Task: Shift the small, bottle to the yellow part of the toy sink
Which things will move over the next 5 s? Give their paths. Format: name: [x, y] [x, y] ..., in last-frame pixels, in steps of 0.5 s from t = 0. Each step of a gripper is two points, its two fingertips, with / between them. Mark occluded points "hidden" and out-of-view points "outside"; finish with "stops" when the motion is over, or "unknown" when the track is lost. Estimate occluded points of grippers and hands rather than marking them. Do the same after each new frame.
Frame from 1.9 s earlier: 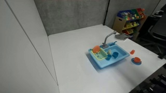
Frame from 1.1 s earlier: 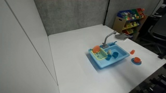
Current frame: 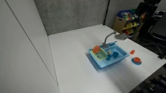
gripper: [143, 23]/[135, 23] [138, 29]/[129, 29] [135, 34]/[125, 34] [131, 37]/[122, 37] [130, 38]/[122, 38] [128, 39]/[120, 39] [122, 41]/[114, 43] [119, 45]/[112, 46] [119, 48]/[112, 50] [118, 50]/[111, 52] [116, 50]/[109, 52]

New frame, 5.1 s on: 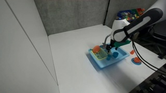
small cream bottle: [110, 53] [110, 53] [111, 52] [113, 50] [115, 47] [115, 45] [114, 45] [111, 45] [106, 45] [103, 46] [101, 49]
gripper: [116, 50]/[109, 52] [114, 50]/[109, 51] [112, 51]/[110, 51] [114, 48]/[112, 48] [117, 44]/[115, 44] [117, 42]/[114, 42] [117, 41]/[114, 42] [113, 42]/[110, 43] [108, 42]/[106, 42] [104, 43]/[102, 44] [103, 46]/[100, 46]

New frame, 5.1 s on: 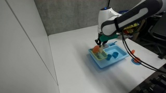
small cream bottle: [101, 49] [100, 52] [99, 52] [98, 53] stops
gripper: [103, 46]/[100, 47] [102, 48]/[100, 49] [101, 49]/[98, 50] [100, 51]/[98, 51] [101, 51]/[97, 52] [103, 49]/[95, 50] [104, 45]/[96, 47] [107, 42]/[100, 43] [113, 38]/[105, 40] [118, 34]/[110, 37] [124, 32]/[115, 35]

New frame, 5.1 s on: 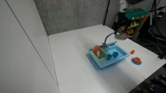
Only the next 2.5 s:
gripper: [125, 32]/[116, 34] [132, 30]/[124, 32] [140, 27]/[132, 29] [144, 23]/[135, 25] [147, 18]/[138, 20] [147, 18]/[139, 19]

